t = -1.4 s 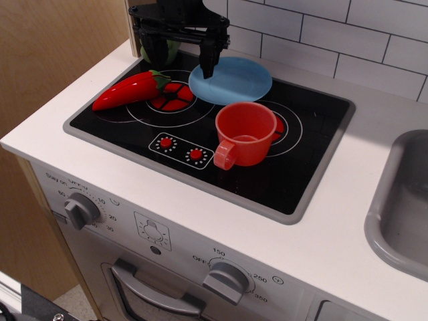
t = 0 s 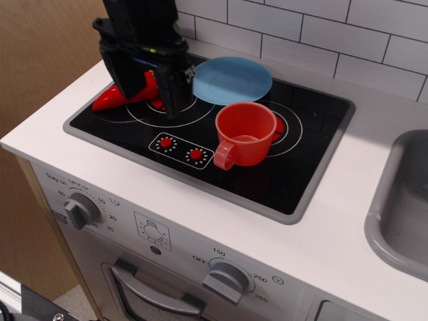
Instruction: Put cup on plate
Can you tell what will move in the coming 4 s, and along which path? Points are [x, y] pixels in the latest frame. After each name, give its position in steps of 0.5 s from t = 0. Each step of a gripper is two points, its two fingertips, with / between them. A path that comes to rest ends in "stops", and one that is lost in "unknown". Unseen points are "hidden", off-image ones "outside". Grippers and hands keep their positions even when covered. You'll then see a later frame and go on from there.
red plastic cup: [245, 135] [245, 135] [245, 135] [245, 135] [250, 129] [245, 107] [229, 62] [221, 63] [221, 66]
black robot gripper: [130, 98]/[173, 118] [153, 117]/[196, 137] [176, 137]/[219, 155] [199, 157]/[242, 174] [215, 161]/[238, 169] [214, 140]/[232, 146] [208, 95]/[227, 98] [204, 95]/[223, 98] [199, 92]/[237, 94]

